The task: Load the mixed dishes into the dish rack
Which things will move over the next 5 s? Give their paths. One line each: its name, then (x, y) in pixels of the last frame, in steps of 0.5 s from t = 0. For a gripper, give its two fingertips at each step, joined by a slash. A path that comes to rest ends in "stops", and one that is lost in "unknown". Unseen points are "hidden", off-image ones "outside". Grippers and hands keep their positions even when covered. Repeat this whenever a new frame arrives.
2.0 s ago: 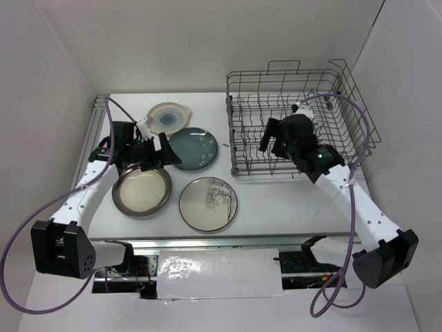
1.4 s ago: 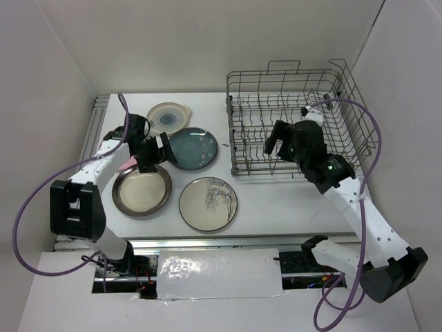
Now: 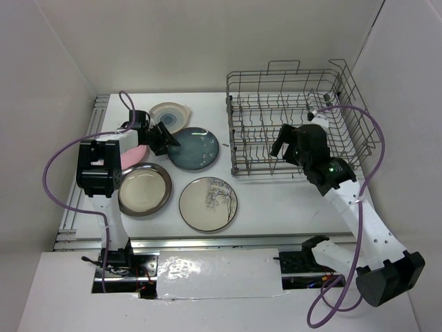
dark teal plate: (193, 148) (196, 146) (194, 137) (192, 107) (190, 79) (203, 105) (200, 113) (197, 118) (197, 121) (196, 125) (193, 131)
robot's left gripper: (172, 152)/(180, 144) (174, 148)/(175, 147) (170, 147)/(171, 146) (160, 126)/(161, 126) (166, 77)/(167, 77) (179, 101)/(180, 100) (176, 107)/(178, 106) (174, 112)/(176, 111) (174, 117)/(175, 116) (173, 117)/(174, 116) (164, 114)/(174, 108)
robot's right gripper: (274, 145)/(298, 153) (279, 144)/(303, 152) (277, 144)/(301, 153) (280, 143)/(303, 152) (292, 128)/(316, 139) (254, 136)/(279, 136) (202, 157)/(224, 138) (183, 154)/(199, 132) (189, 147)/(200, 131) (193, 140)/(194, 139) (189, 146)/(191, 144)

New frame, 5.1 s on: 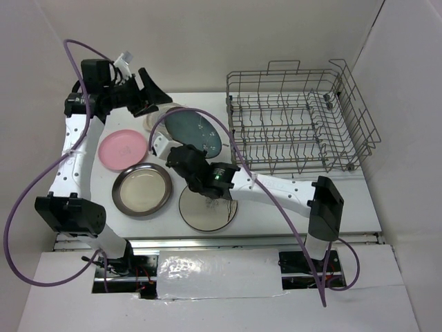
dark teal plate: (193, 133) (203, 116) (258, 71) (287, 86) (297, 86) (311, 82) (309, 86) (309, 95) (308, 102) (307, 101) hidden
robot's left gripper: (159, 108)/(172, 99) (126, 107)/(140, 93) (135, 145)/(148, 131) (129, 142)/(144, 129) (128, 141)/(143, 129) (128, 137)/(143, 125) (128, 138)/(143, 125) (129, 138)/(144, 126) (129, 138)/(144, 126) (129, 139)/(144, 127) (148, 162)/(165, 153)
robot's right gripper: (189, 147)/(190, 145) (194, 130)/(196, 128) (263, 83)/(265, 82) (284, 92)/(286, 92) (293, 91)/(295, 91) (306, 84)/(308, 84) (305, 88)/(307, 88) (305, 100)/(306, 99) (303, 101)/(308, 100) (298, 83)/(309, 81) (243, 84)/(270, 73)

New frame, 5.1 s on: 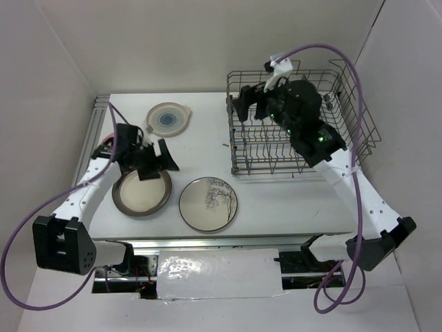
cream plate with tree pattern: (208, 204) (208, 204) (210, 204) (214, 202) (206, 195) (193, 182) (191, 171) (190, 161) (188, 160) (185, 163) (182, 166)
robot's left gripper: (160, 176)/(178, 169) (174, 210)/(191, 202) (181, 206)/(195, 199) (191, 203)/(191, 203) (184, 193)/(184, 193) (170, 176)/(170, 176) (168, 159)/(168, 159) (167, 155)/(167, 155) (166, 155)/(166, 155) (165, 156)/(165, 155) (154, 144)/(174, 136)
robot's right gripper: (233, 99)/(259, 90) (242, 132)/(267, 130) (250, 130)/(275, 131) (251, 129)/(277, 130) (242, 135)/(268, 133) (211, 162)/(234, 147) (185, 200)/(202, 176) (177, 200)/(189, 180) (184, 179)/(188, 174) (186, 177)/(186, 177) (184, 180)/(184, 180)

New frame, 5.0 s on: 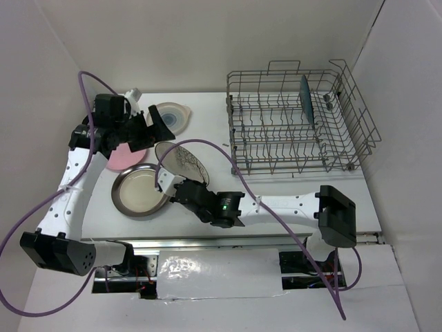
cream plate with tree pattern: (182, 166) (188, 137) (229, 100) (273, 85) (288, 83) (292, 87) (290, 90) (290, 93) (288, 96) (286, 100) (286, 100)
robot's left gripper: (154, 144)/(174, 136) (124, 126)/(144, 115) (124, 140)/(144, 128) (141, 153)/(158, 142) (146, 153)/(162, 143) (149, 155)/(164, 145) (151, 156)/(166, 146) (153, 157)/(168, 147) (153, 158)/(168, 148) (152, 158)/(168, 148) (145, 161)/(162, 150)
robot's right gripper: (184, 180)/(184, 180) (187, 159)/(188, 159) (237, 106)/(238, 106) (275, 93)/(276, 93) (287, 89)/(288, 89) (291, 89)/(291, 89) (289, 91)/(290, 91) (289, 94)/(290, 94) (288, 96)/(288, 96) (280, 97)/(291, 97) (270, 92)/(289, 91)

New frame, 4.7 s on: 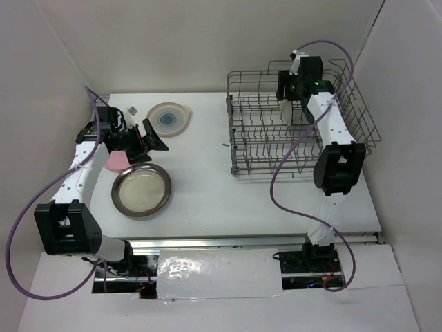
beige plate with blue centre: (167, 119) (167, 119) (167, 119) (167, 119) (167, 119) (168, 119) (173, 118) (177, 119) stops
robot's left gripper: (152, 159)/(168, 148) (134, 165)/(151, 152) (139, 140)/(151, 127) (141, 117)/(154, 107) (140, 116)/(152, 107) (145, 124)/(155, 116) (155, 134)/(162, 129) (165, 140)/(177, 132) (153, 130)/(165, 121) (160, 130)/(169, 122) (163, 129)/(165, 127)
robot's right gripper: (275, 96)/(289, 96) (263, 78)/(285, 76) (241, 104)/(264, 98) (245, 131)/(267, 125) (241, 141)/(263, 135) (238, 139)/(260, 133) (239, 138)/(261, 132) (239, 138)/(261, 132) (238, 139)/(261, 132) (237, 143)/(259, 136) (236, 143)/(258, 136)

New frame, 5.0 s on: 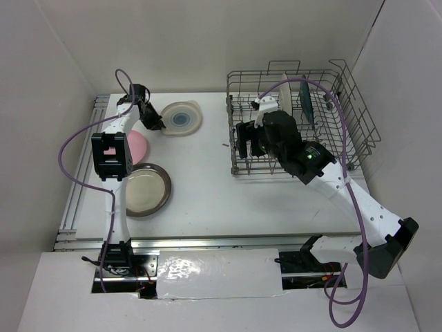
beige plate with blue centre: (181, 118) (184, 127) (190, 140) (186, 139) (182, 138) (180, 138) (179, 139) (180, 142) (177, 143) (177, 143) (184, 149)
robot's left gripper: (164, 128)/(165, 128) (165, 135)/(166, 134) (167, 143)/(169, 142) (163, 141)/(165, 140) (161, 141)/(162, 141) (155, 140)/(157, 139) (155, 141)/(156, 141) (154, 142)/(156, 142) (153, 140)/(154, 139) (152, 140)/(154, 139) (149, 139)/(164, 131)
robot's right gripper: (236, 143)/(258, 136) (233, 145)/(255, 138) (219, 158)/(238, 145) (197, 164)/(214, 148) (185, 179)/(198, 158) (179, 183)/(187, 161) (173, 173)/(178, 154) (175, 160)/(181, 144) (175, 157)/(177, 152) (175, 157)/(177, 151) (182, 162)/(183, 156)

